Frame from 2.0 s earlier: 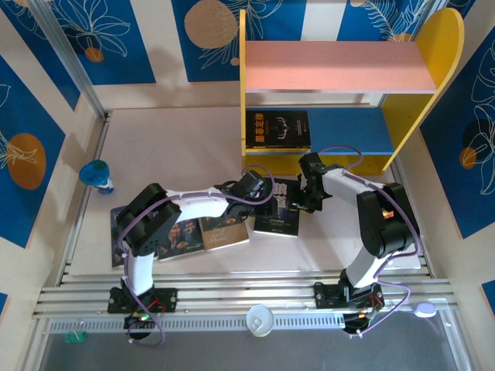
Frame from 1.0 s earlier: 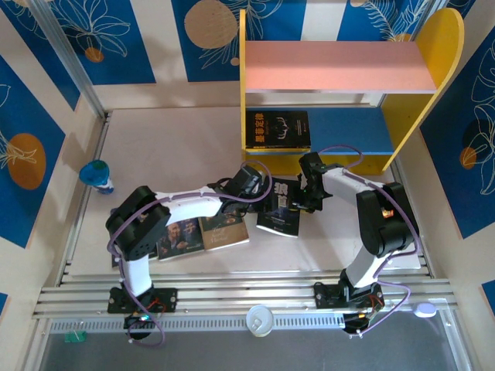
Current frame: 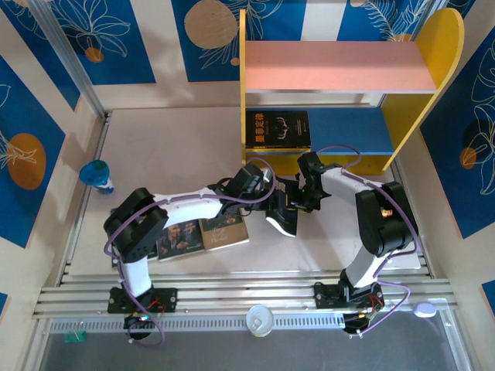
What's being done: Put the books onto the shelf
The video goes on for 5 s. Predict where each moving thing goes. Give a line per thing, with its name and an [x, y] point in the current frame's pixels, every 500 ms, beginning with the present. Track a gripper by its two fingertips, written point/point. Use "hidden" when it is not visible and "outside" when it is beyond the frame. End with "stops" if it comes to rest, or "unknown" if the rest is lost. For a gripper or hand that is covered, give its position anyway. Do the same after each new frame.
black book with white title: [282, 205] [282, 204] [282, 202] [282, 201] [283, 200] [285, 190] [290, 176] [295, 157] [297, 130] [295, 125] [295, 125]
robot's left gripper: [271, 203]/[286, 202] [263, 202]/[278, 203] [266, 200]/[275, 201] [268, 200]/[272, 200] [270, 199]/[273, 200] [277, 192]/[280, 192] [277, 177]/[279, 177] [281, 159]/[283, 159] [285, 138]/[288, 138] [286, 134]/[288, 133] [285, 133]/[288, 131]
robot's right gripper: [289, 208]/[296, 209] [288, 207]/[297, 209] [289, 207]/[299, 210] [289, 207]/[301, 210] [295, 198]/[309, 202] [309, 183]/[323, 189] [314, 172]/[326, 180] [313, 171]/[322, 181] [313, 163]/[319, 177] [300, 158]/[306, 172] [299, 153]/[302, 167]

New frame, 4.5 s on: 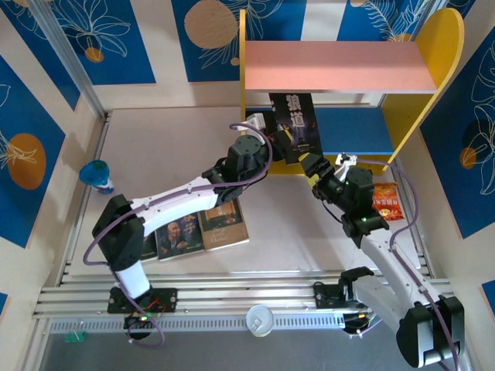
black book with white title: [295, 125] [295, 125] [294, 124] [293, 124] [293, 124] [293, 124] [301, 132] [294, 136] stops
robot's left gripper: [286, 134]/[288, 133] [285, 133]/[288, 132] [285, 135]/[287, 134] [285, 135]/[287, 134] [282, 135]/[284, 134] [281, 137]/[286, 133] [281, 138]/[286, 135] [277, 138]/[283, 135] [254, 146]/[263, 145] [233, 161]/[243, 161] [235, 164]/[245, 164]
robot's right gripper: [300, 158]/[306, 172] [298, 153]/[302, 167] [302, 152]/[303, 163] [302, 153]/[303, 161] [302, 155]/[303, 157] [308, 152]/[308, 152] [321, 150]/[321, 150] [321, 144]/[321, 144] [319, 144]/[323, 149] [312, 158]/[318, 167] [306, 161]/[311, 169]

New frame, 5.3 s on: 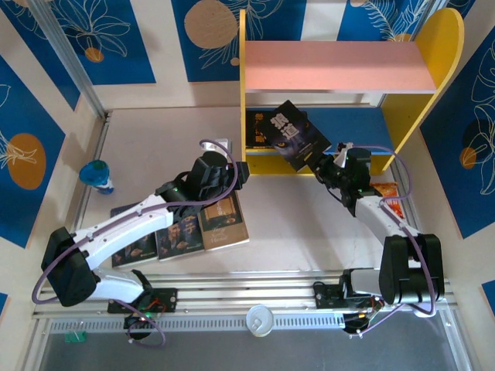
black book with white title: [294, 135] [293, 131] [292, 128] [294, 130] [294, 129] [292, 128] [290, 128] [286, 129] stops
robot's right gripper: [306, 158]/[309, 162] [311, 149]/[311, 150] [315, 141]/[315, 141] [320, 144]/[320, 145] [320, 138]/[322, 140] [319, 136]/[322, 139] [317, 134]/[318, 135] [315, 137]/[315, 137] [311, 134]/[314, 137] [308, 133]/[313, 137] [310, 132]/[318, 137]

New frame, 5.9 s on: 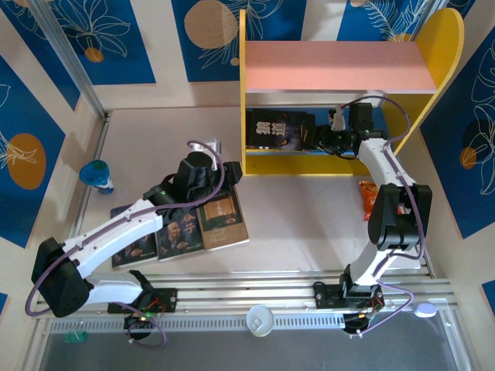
robot's left gripper: [227, 166]/[238, 165] [227, 167]/[238, 166] [226, 166]/[237, 166] [226, 166]/[237, 166] [225, 166]/[237, 165] [225, 166]/[236, 165] [224, 165]/[236, 164] [223, 165]/[235, 164] [222, 167]/[234, 166] [216, 176]/[229, 175] [211, 201]/[224, 199]
robot's right gripper: [305, 138]/[313, 142] [308, 136]/[316, 140] [303, 133]/[312, 137] [302, 131]/[310, 135] [301, 132]/[309, 135] [301, 131]/[309, 135] [300, 130]/[309, 134] [300, 130]/[309, 134] [301, 131]/[310, 134] [308, 137]/[319, 141] [266, 186]/[277, 187]

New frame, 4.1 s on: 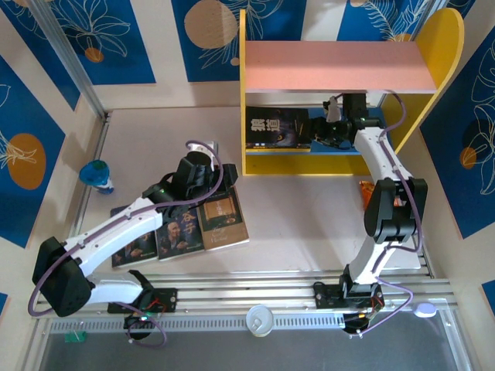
brown and black book: [221, 219] [221, 219] [221, 219] [229, 215] [241, 211] [241, 211] [241, 212] [239, 212] [236, 210] stops
robot's left gripper: [221, 169]/[233, 168] [214, 182]/[227, 181] [211, 206]/[224, 204] [219, 214]/[230, 212] [236, 209]/[246, 206] [222, 211]/[234, 209] [214, 215]/[227, 212] [216, 217]/[228, 214] [215, 211]/[228, 208] [219, 210]/[231, 207] [218, 211]/[227, 209]
robot's right gripper: [302, 132]/[311, 136] [303, 146]/[314, 150] [258, 195]/[269, 195] [241, 211]/[253, 211] [253, 207]/[265, 207] [253, 208]/[265, 208] [251, 212]/[263, 211] [251, 212]/[257, 211] [248, 210]/[252, 210] [245, 210]/[249, 210] [243, 211]/[252, 210]

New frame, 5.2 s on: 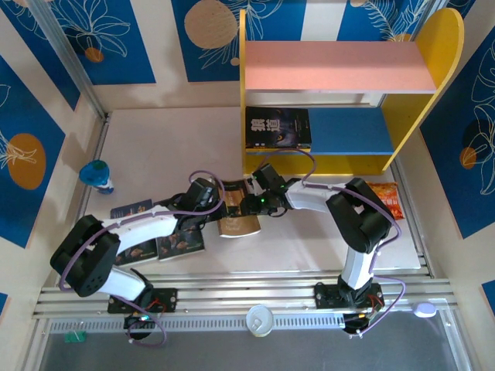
brown and black book: [236, 209] [235, 205] [219, 185] [203, 130] [203, 66] [230, 40] [251, 39] [259, 42] [261, 41] [257, 44] [254, 48]
robot's left gripper: [220, 210]/[225, 209] [222, 207]/[224, 206] [211, 190]/[214, 190] [191, 141]/[195, 142] [185, 87]/[188, 89] [216, 56]/[219, 57] [240, 60]/[244, 63] [243, 60]/[245, 62] [247, 61]/[250, 63] [244, 58]/[252, 62] [235, 61]/[250, 65]
robot's right gripper: [244, 211]/[253, 210] [256, 209]/[267, 209] [262, 190]/[274, 191] [263, 168]/[275, 168] [265, 124]/[276, 122] [269, 94]/[277, 89] [271, 84]/[275, 78] [277, 84]/[277, 75] [282, 79]/[281, 74] [283, 79]/[283, 78] [286, 88]/[287, 87]

